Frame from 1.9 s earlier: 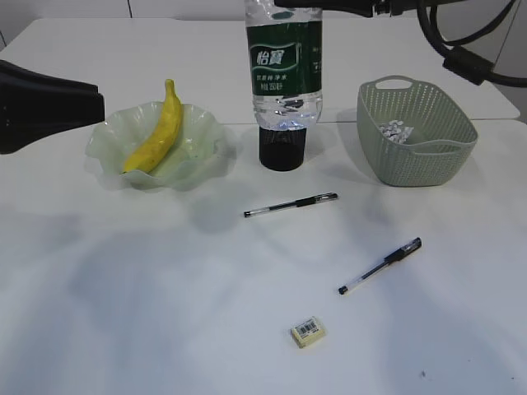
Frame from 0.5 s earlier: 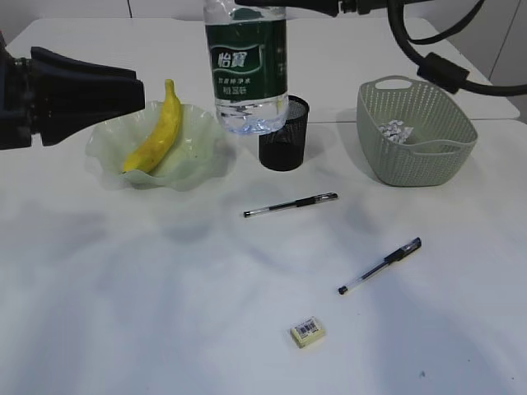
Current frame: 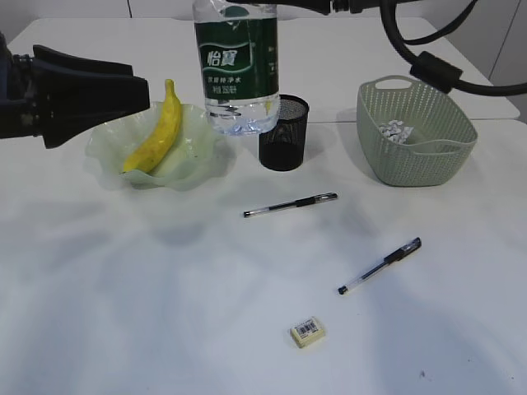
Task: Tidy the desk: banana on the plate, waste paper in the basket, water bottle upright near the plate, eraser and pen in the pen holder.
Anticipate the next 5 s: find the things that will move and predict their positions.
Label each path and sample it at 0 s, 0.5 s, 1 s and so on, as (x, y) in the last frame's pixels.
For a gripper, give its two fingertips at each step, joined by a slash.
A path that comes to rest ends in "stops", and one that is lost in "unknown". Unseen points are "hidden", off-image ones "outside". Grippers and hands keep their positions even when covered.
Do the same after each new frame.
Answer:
clear water bottle with green label: (236, 44) (213, 51) (201, 53) (189, 55) (181, 54) (177, 51) stops
robot's left gripper: (128, 79)/(140, 90) (141, 82)/(152, 93) (158, 77)/(169, 86) (158, 55)/(168, 57) (185, 62)/(195, 65) (186, 37)/(196, 36) (200, 45)/(215, 46) stops

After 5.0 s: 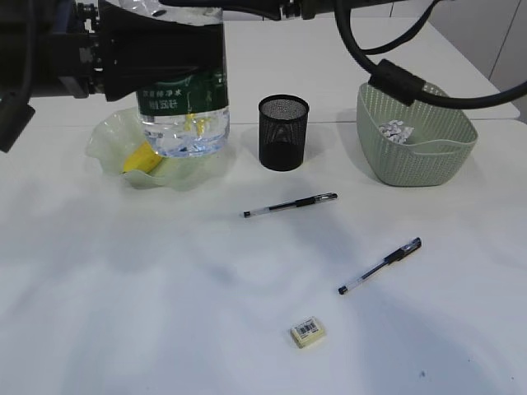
clear water bottle with green label: (175, 51) (176, 52) (178, 59) (178, 61) (179, 62) (179, 64) (178, 64) (175, 64) (164, 64) (141, 63) (118, 61)
robot's left gripper: (201, 45)/(212, 45) (202, 46)/(212, 46) (203, 53)/(213, 55) (203, 56)/(213, 59) (203, 57)/(213, 60) (201, 58)/(212, 61) (201, 58)/(212, 62) (196, 58)/(208, 61) (192, 58)/(204, 61) (169, 53)/(181, 54) (140, 61)/(152, 64)
robot's right gripper: outside outside outside outside/(181, 3) outside/(188, 24) outside/(188, 15) outside/(189, 17) outside/(191, 18) outside/(193, 23) outside/(192, 24) (169, 6)/(201, 26)

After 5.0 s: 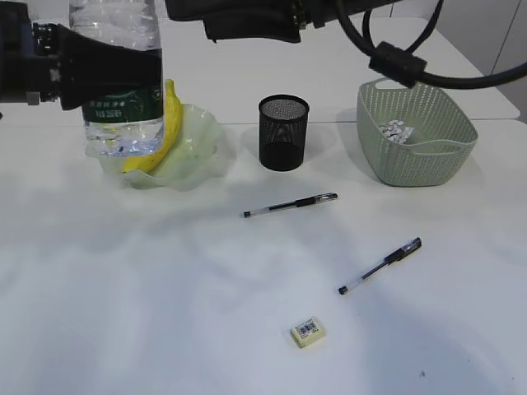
clear water bottle with green label: (118, 61) (93, 64) (91, 65) (91, 65) (91, 65) (84, 61) (71, 55) (68, 75) (64, 67) (57, 67) (30, 63)
robot's left gripper: (140, 61)/(152, 64) (114, 66)/(126, 71) (112, 66)/(124, 71) (112, 66)/(124, 71) (112, 65)/(124, 71) (106, 57)/(118, 74) (89, 48)/(104, 71) (82, 72)/(101, 95) (77, 59)/(97, 82) (72, 59)/(93, 82) (41, 55)/(63, 73)
robot's right gripper: (169, 6)/(201, 26) (186, 12)/(220, 23) outside outside outside (417, 31)/(472, 25) (428, 15)/(485, 9) stops

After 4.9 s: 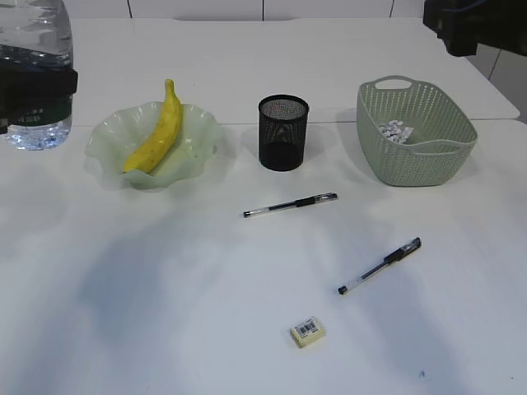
clear water bottle with green label: (31, 63) (23, 64) (22, 65) (21, 65) (8, 69) (0, 108) (0, 134) (5, 141) (25, 99) (28, 88) (24, 98)
robot's left gripper: (41, 55)/(63, 73) (32, 58)/(56, 76) (29, 60)/(53, 76) (29, 62)/(53, 73) (10, 73)/(35, 72) outside outside outside (24, 105)/(50, 110) (30, 92)/(51, 102) (40, 117)/(59, 128)

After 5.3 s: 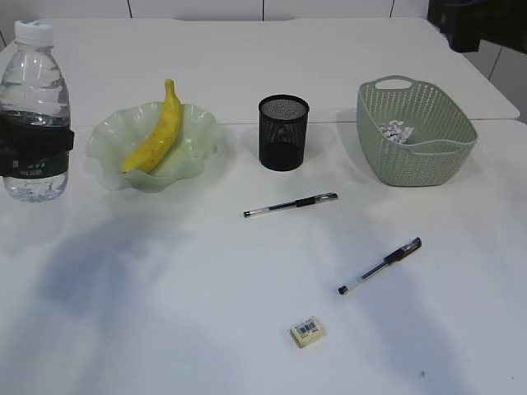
clear water bottle with green label: (35, 114) (45, 113) (61, 127) (77, 153) (82, 168) (85, 173) (93, 158) (120, 144) (127, 161) (133, 177) (137, 190)
robot's left gripper: (44, 124)/(63, 134) (45, 122)/(63, 135) (85, 141)/(96, 159) (90, 150)/(100, 171) (99, 175)/(108, 195) (99, 177)/(109, 197) (101, 157)/(111, 177) (134, 147)/(142, 167) (146, 177)/(153, 195) (148, 183)/(155, 201) (149, 190)/(157, 207)

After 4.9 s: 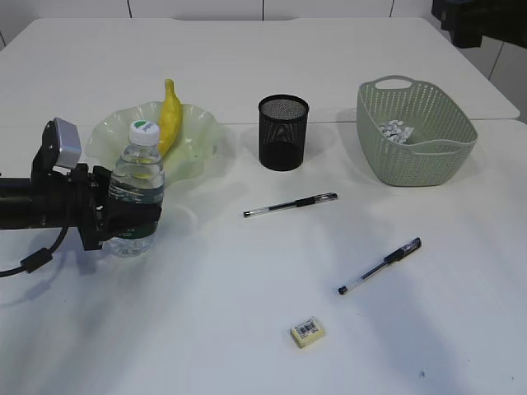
clear water bottle with green label: (137, 190) (137, 190) (137, 190) (150, 187) (160, 181) (161, 181) (161, 182) (161, 183) (162, 181) (164, 179) (173, 177)
robot's left gripper: (149, 190)/(157, 207) (149, 190)/(157, 207) (149, 190)/(157, 207) (162, 190)/(168, 208) (172, 177)/(179, 195) (173, 182)/(179, 200) (173, 183)/(180, 200) (173, 183)/(180, 199) (173, 183)/(180, 199) (176, 178)/(183, 194) (187, 177)/(194, 194)

